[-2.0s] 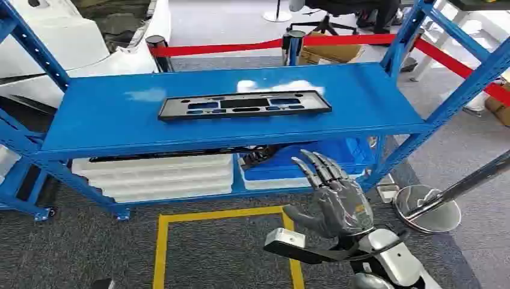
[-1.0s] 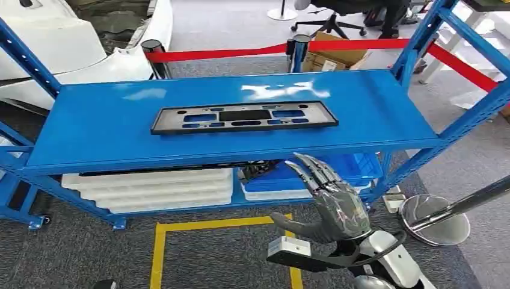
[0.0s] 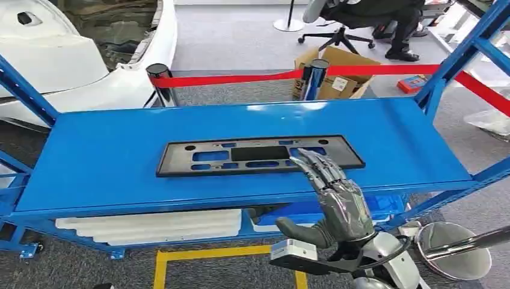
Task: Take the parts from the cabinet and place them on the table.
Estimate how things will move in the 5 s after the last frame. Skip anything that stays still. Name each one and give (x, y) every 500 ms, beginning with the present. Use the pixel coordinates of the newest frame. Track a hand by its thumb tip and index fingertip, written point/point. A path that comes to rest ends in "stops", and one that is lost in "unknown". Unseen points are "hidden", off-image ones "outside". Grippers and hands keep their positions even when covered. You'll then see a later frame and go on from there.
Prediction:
black license plate holder: (260, 155) (269, 169) (262, 172) (265, 172) (265, 172) (264, 171) (261, 167) (261, 163) (260, 160) (251, 141) (242, 123)
right robot hand: (277, 221)/(291, 157) (284, 204)/(318, 148) (327, 220)/(347, 172) (353, 225)/(359, 179) (344, 203)/(352, 160) (321, 194)/(326, 152) (281, 183)/(290, 143) (231, 181)/(232, 146) (228, 176)/(229, 157) (236, 167)/(232, 146) (243, 159)/(235, 135)

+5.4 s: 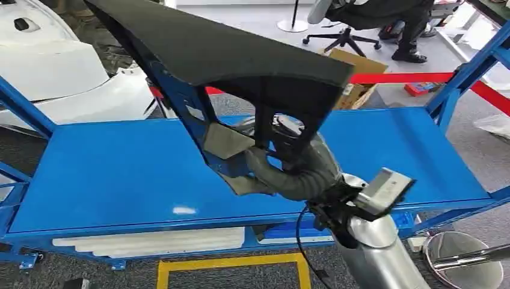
black license plate holder: (235, 108) (235, 148) (233, 166) (249, 169) (259, 170) (262, 170) (269, 170) (280, 168) (284, 169) (283, 170) (246, 180)
right robot hand: (249, 152)/(237, 126) (257, 190)/(240, 168) (263, 200)/(245, 180) (277, 205)/(261, 184) (284, 207)/(267, 185) (287, 208)/(270, 185) (293, 208)/(275, 184) (298, 207)/(278, 183) (302, 208)/(281, 184) (303, 208)/(281, 185) (281, 210)/(260, 189)

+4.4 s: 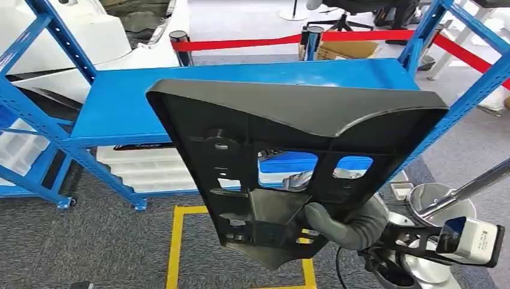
black license plate holder: (290, 168) (253, 178) (215, 193) (180, 207) (153, 205) (126, 200) (119, 208) (112, 219) (112, 224) stops
right robot hand: (308, 208)/(285, 184) (285, 210)/(264, 188) (262, 219)/(240, 201) (244, 233)/(222, 216) (228, 229)/(209, 208) (200, 219)/(186, 190) (190, 225)/(170, 199) (181, 232)/(160, 208) (180, 235)/(161, 211) stops

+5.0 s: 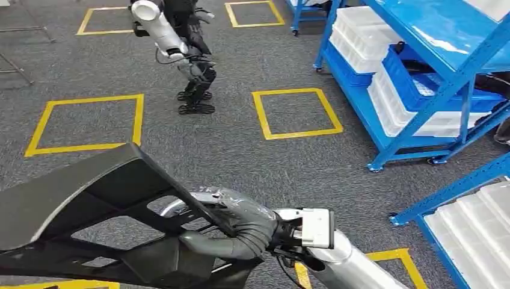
black license plate holder: (112, 226) (112, 226) (116, 226) (109, 218) (108, 193) (103, 198) (101, 205) (99, 209) stops
right robot hand: (181, 236)/(162, 213) (182, 238)/(162, 215) (185, 237)/(165, 215) (174, 229)/(154, 205) (164, 205)/(148, 179) (157, 209)/(140, 182) (157, 214)/(139, 188) (156, 217)/(138, 191) stops

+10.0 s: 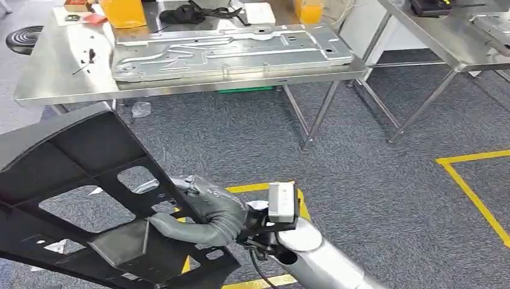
black license plate holder: (92, 207) (90, 207) (87, 211) (85, 215) (84, 217) (82, 220) (76, 224) (74, 227) (72, 224) (74, 202) (76, 180)
right robot hand: (150, 218)/(134, 192) (148, 218)/(131, 191) (145, 221)/(128, 195) (143, 223)/(125, 198) (142, 225)/(123, 200) (142, 228)/(122, 203) (137, 231)/(116, 206) (135, 232)/(112, 208) (132, 229)/(109, 205) (124, 211)/(103, 183) (117, 193)/(97, 161)

